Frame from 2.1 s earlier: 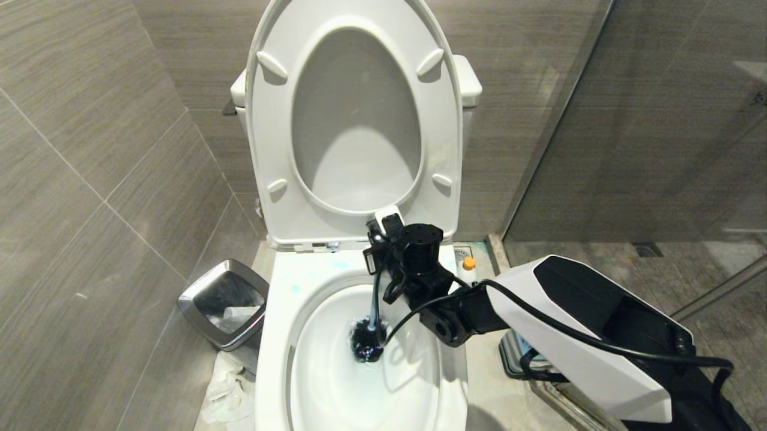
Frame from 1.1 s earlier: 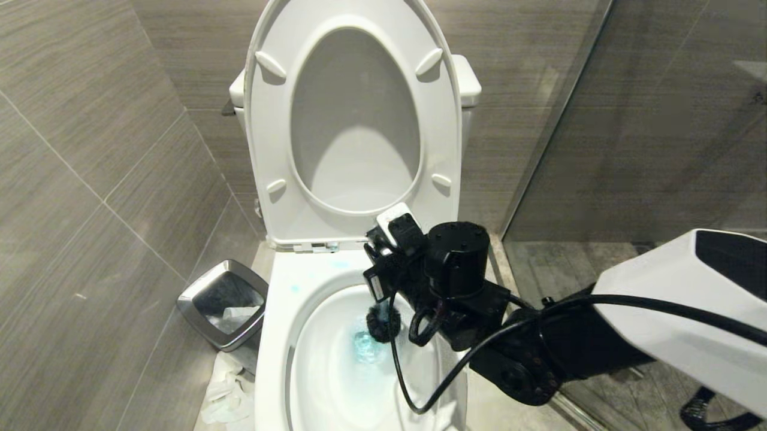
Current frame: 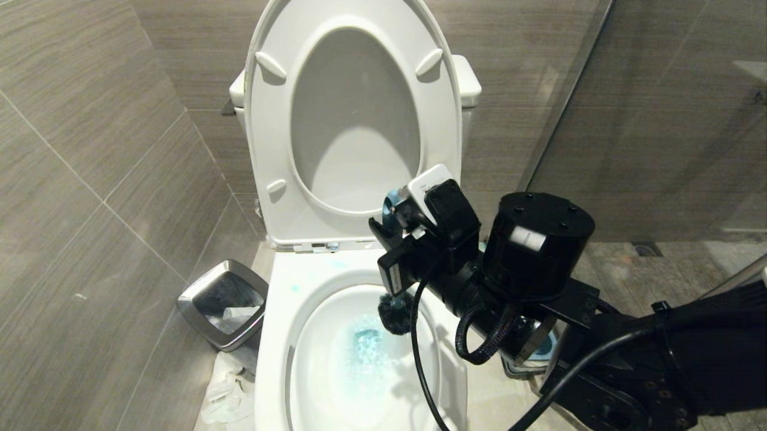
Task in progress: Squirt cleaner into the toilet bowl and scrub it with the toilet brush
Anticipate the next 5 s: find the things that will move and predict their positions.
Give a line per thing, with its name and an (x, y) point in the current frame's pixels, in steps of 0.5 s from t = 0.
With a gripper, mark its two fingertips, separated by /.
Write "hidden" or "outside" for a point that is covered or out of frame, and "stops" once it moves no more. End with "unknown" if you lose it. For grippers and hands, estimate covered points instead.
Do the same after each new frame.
toilet brush with blue handle and black bristles: (394, 268) (396, 270) (379, 278) (364, 302) (362, 316) (363, 314) (363, 312) (363, 312) (371, 287) (372, 293) (366, 314)
robot's right gripper: (374, 221)/(389, 212) (378, 222)/(393, 214) (356, 232)/(370, 223) (338, 264)/(350, 257) (345, 290)/(355, 283) (348, 256)/(359, 250) (349, 256)/(360, 249) (351, 279)/(361, 273) (359, 243)/(370, 237) (358, 255)/(369, 249) (359, 292)/(369, 286)

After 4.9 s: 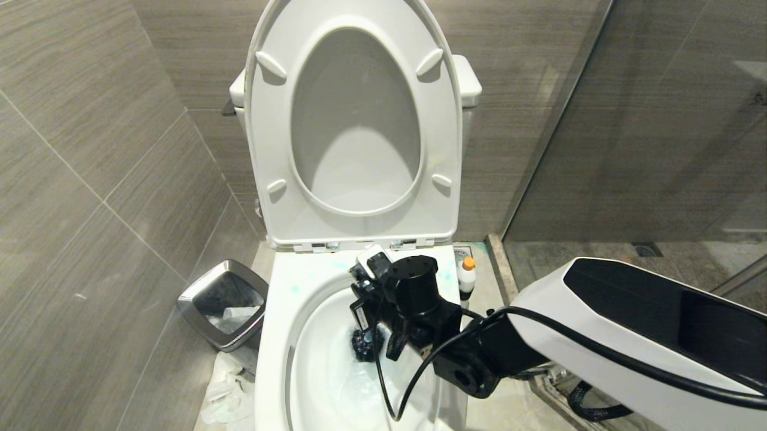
toilet brush with blue handle and black bristles: (366, 317) (368, 305) (374, 297) (366, 312) (372, 309) (385, 296) (388, 291) (372, 278) (336, 299) (308, 367) (346, 397)
robot's right gripper: (359, 288)/(369, 282) (361, 270)/(371, 263) (363, 265)/(375, 258) (355, 280)/(365, 274) (355, 279)/(366, 273) (370, 257)/(382, 250) (377, 253)/(390, 247) (355, 233)/(368, 229) (313, 261)/(326, 254) (282, 323)/(297, 313) (318, 370)/(334, 357)

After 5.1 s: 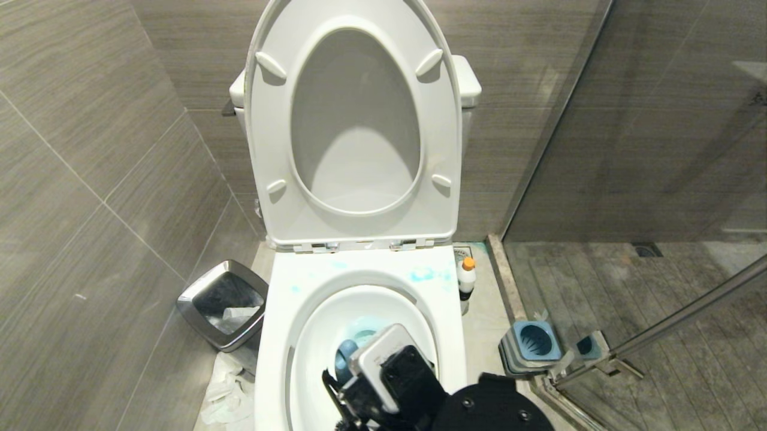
toilet brush with blue handle and black bristles: (351, 401) (419, 365) (436, 318) (409, 294) (365, 299) (330, 335) (344, 394) (401, 379) (436, 327) (418, 290) (379, 270)
robot's right gripper: (328, 373)/(345, 360) (414, 334)/(429, 326) (453, 275)/(467, 272) (406, 254)/(419, 252) (361, 252)/(374, 249) (302, 290)/(317, 285) (320, 374)/(336, 363) (401, 345)/(415, 336) (443, 294)/(456, 290) (420, 250)/(433, 248) (374, 223)/(386, 222)

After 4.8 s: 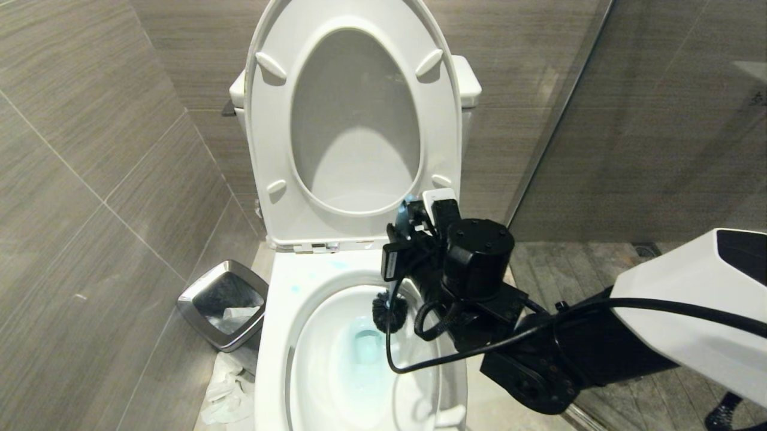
toilet brush with blue handle and black bristles: (394, 269) (356, 271) (368, 302) (382, 335) (401, 356) (426, 297) (401, 269) (376, 277) (366, 305) (361, 309) (360, 309)
robot's right gripper: (391, 228)/(403, 227) (345, 226)/(357, 224) (292, 263)/(306, 259) (310, 325)/(325, 318) (396, 315)/(409, 310) (433, 250)/(446, 248) (400, 215)/(412, 215) (367, 231)/(379, 229) (359, 273)/(370, 270) (354, 269)/(365, 265) (348, 271)/(359, 268)

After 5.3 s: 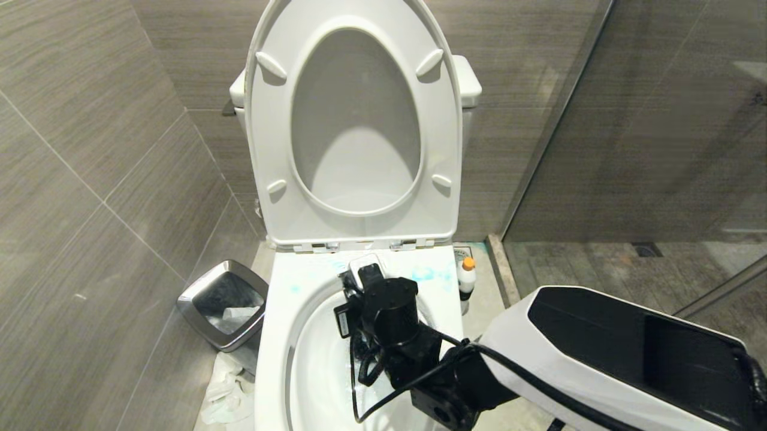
toilet brush with blue handle and black bristles: (358, 321) (358, 312) (358, 291) (361, 276) (363, 274) (365, 271) (373, 290) (382, 315) (374, 329) (372, 323) (384, 298)
robot's right gripper: (347, 289)/(358, 285) (353, 303)/(354, 302) (352, 274)/(353, 273) (353, 268)/(354, 267) (333, 266)/(334, 266) (353, 259)/(354, 259) (390, 268)/(391, 268) (389, 305)/(390, 304) (376, 319)/(377, 318) (371, 317)/(372, 317) (382, 310)/(383, 310)

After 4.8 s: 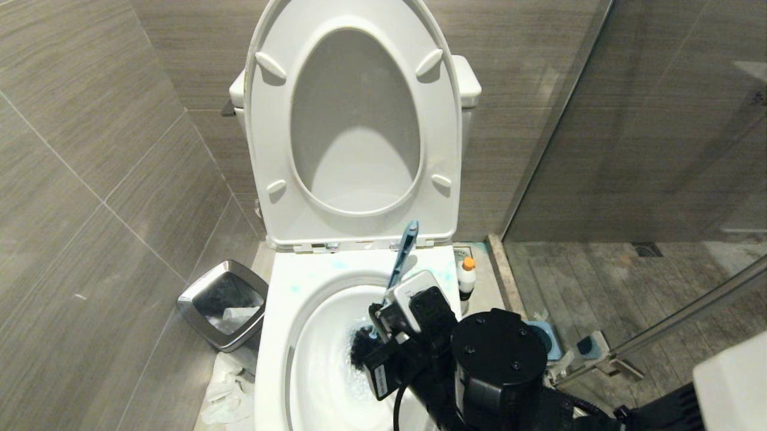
robot's right gripper: (373, 311)/(374, 310) (391, 303)/(392, 302) (402, 276)/(403, 276) (394, 325)/(424, 311) (405, 308)/(429, 303) (419, 308)/(431, 305) (408, 280)/(443, 272) (388, 269)/(430, 259) (377, 265)/(421, 255) (372, 265)/(417, 255) (368, 260)/(412, 251)

